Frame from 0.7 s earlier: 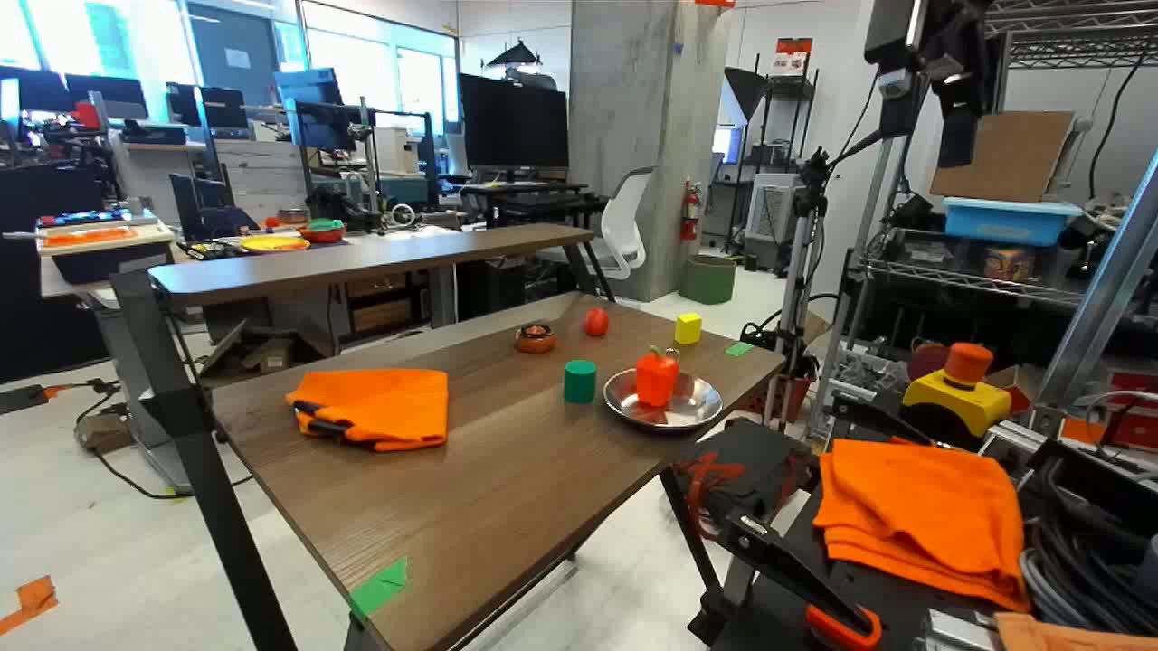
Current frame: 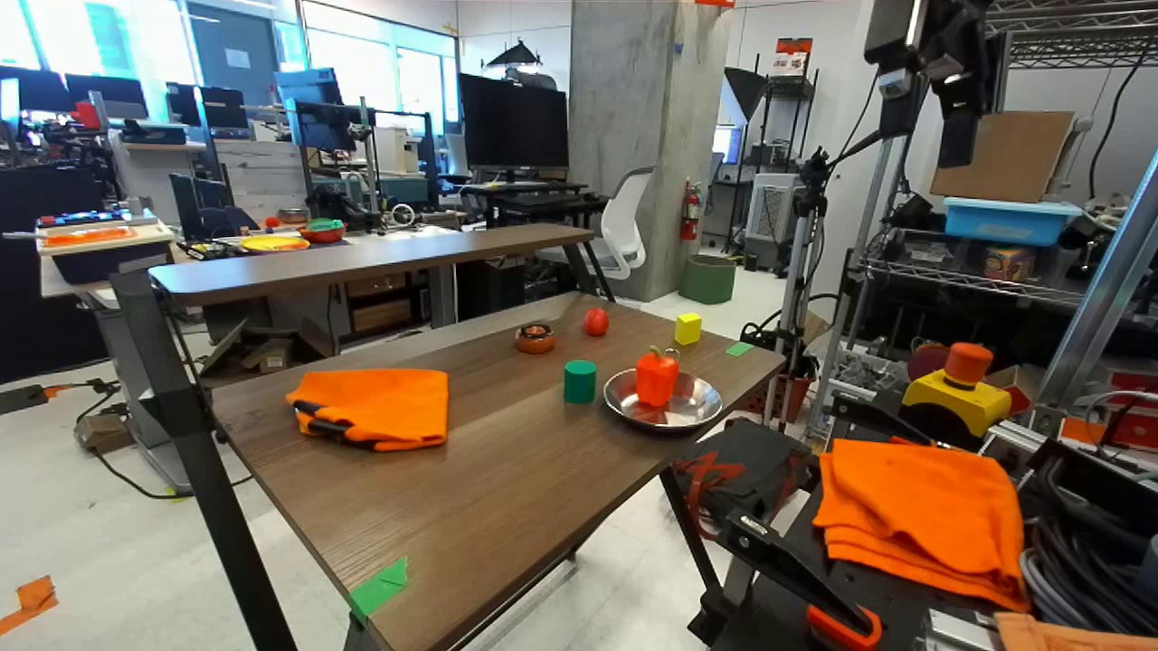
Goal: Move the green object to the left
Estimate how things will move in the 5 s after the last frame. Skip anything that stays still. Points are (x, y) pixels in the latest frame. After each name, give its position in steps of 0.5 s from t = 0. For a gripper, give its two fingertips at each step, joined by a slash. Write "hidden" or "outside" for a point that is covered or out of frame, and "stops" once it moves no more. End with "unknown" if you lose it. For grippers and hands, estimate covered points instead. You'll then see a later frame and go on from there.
green cylinder: (579, 382) (579, 382) (579, 382) (579, 382) (579, 382) (578, 382) (577, 382) (576, 383) (566, 382) (530, 385) (498, 428)
gripper: (954, 166)/(900, 139) (943, 161)/(887, 136) (855, 137)/(791, 130) (721, 177)/(658, 182) (623, 236)/(560, 243) (590, 292)/(529, 305) (581, 331)/(521, 349) (594, 365)/(537, 388) (578, 382)/(546, 396) (549, 376)/(522, 387) (498, 423)/(466, 441)

